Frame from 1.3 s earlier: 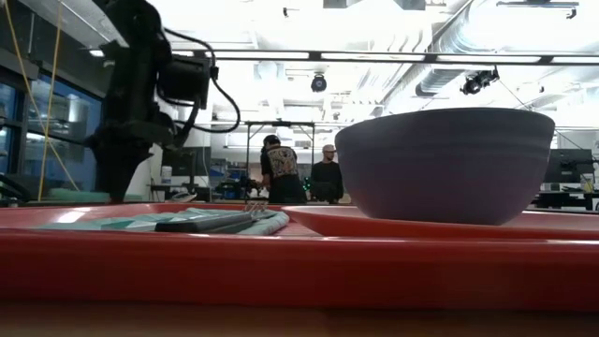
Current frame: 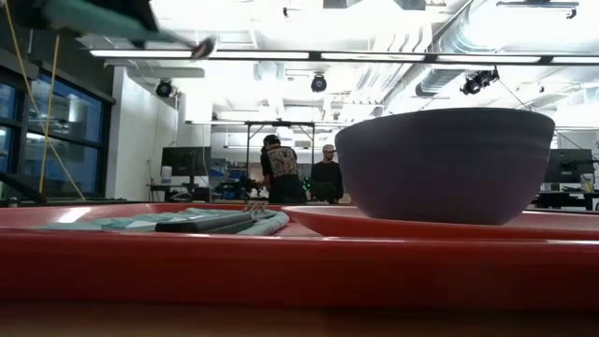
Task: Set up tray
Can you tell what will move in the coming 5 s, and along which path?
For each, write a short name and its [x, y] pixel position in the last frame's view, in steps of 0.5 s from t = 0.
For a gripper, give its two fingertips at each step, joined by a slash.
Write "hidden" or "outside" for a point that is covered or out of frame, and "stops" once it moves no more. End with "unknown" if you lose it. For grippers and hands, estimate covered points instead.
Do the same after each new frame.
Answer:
spoon with teal handle: [118, 27] [135, 98] [133, 162] [126, 193] [128, 215] [133, 219] stops
robot's left gripper: [151, 42]/[156, 36] [167, 142]/[174, 140] [147, 172]/[155, 173] [151, 207]/[160, 207] [140, 216]/[159, 218] [128, 215]/[175, 219] [164, 155]/[205, 155] [195, 30]/[221, 24] outside [128, 1]/outside [123, 44]/[125, 21]

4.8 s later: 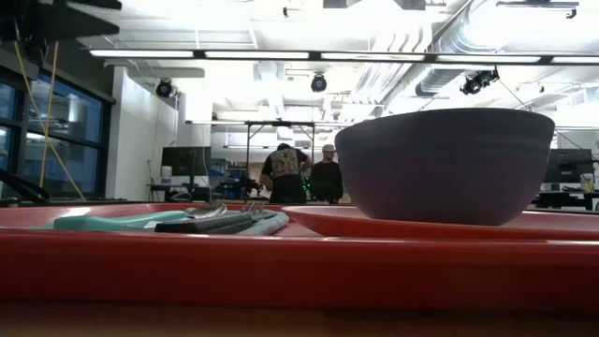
robot's left gripper: [121, 29]/[123, 3] [181, 34]/[174, 12] [186, 76]/[184, 68] [161, 76]/[158, 67] [163, 90]/[162, 86] [162, 101]/[162, 98] [155, 129]/[154, 130] [153, 134]/[152, 134] stops
robot's right gripper: outside outside outside outside outside outside/[478, 10] outside/[473, 14] stops

